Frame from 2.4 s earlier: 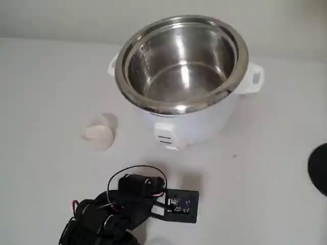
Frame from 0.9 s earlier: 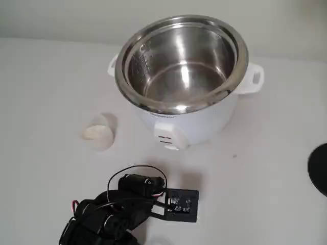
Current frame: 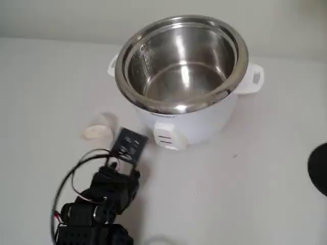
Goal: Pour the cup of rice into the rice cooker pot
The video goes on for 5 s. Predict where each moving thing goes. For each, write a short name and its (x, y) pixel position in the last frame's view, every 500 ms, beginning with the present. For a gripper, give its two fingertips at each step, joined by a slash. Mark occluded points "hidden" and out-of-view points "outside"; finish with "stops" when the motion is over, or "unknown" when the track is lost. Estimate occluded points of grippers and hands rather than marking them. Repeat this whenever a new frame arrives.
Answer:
translucent plastic cup: (98, 134) (98, 134) (98, 134) (98, 134) (98, 134) (99, 130) (98, 124) (97, 118) (88, 97) (76, 67) (90, 29)
white rice: (98, 136) (98, 136) (98, 136) hidden hidden (99, 131) (98, 126) (98, 120) (89, 100) (77, 70) (90, 33)
black robot gripper: (128, 168)/(136, 172) (68, 152)/(119, 142) (82, 152)/(132, 139) (83, 144)/(124, 129) (78, 141)/(119, 122) (84, 130)/(115, 116) (85, 123)/(114, 111) (85, 117)/(114, 105) (76, 97)/(105, 85) (63, 71)/(95, 59) (75, 32)/(110, 26)

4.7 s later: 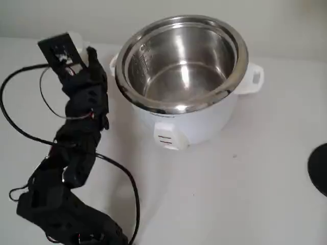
translucent plastic cup: (71, 53) (102, 14) (136, 4) (152, 13) (160, 20) (164, 18) (166, 17) (168, 18) (153, 17) (112, 13) (74, 40)
white rice: (72, 56) (102, 18) (135, 7) (156, 17) (174, 45) (188, 76) (187, 81) stops
black robot gripper: (57, 59)/(91, 48) (86, 13)/(122, 11) (119, 1)/(146, 11) (138, 0)/(148, 24) (151, 0)/(150, 29) (160, 0)/(153, 29) (167, 0)/(156, 29) (175, 0)/(159, 29) (157, 1)/(149, 26) (97, 2)/(118, 20) (53, 37)/(89, 38)

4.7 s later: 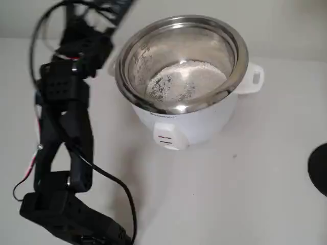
translucent plastic cup: (96, 12) (60, 59) (86, 106) (90, 107) stops
black robot gripper: (73, 3)/(106, 18) (40, 61)/(78, 52) (72, 110)/(101, 98) (76, 114)/(104, 97) (69, 126)/(103, 96) (59, 113)/(98, 79) (75, 106)/(111, 84) (101, 102)/(132, 99) (127, 99)/(153, 114) (161, 165)/(163, 172) (163, 184)/(163, 190)

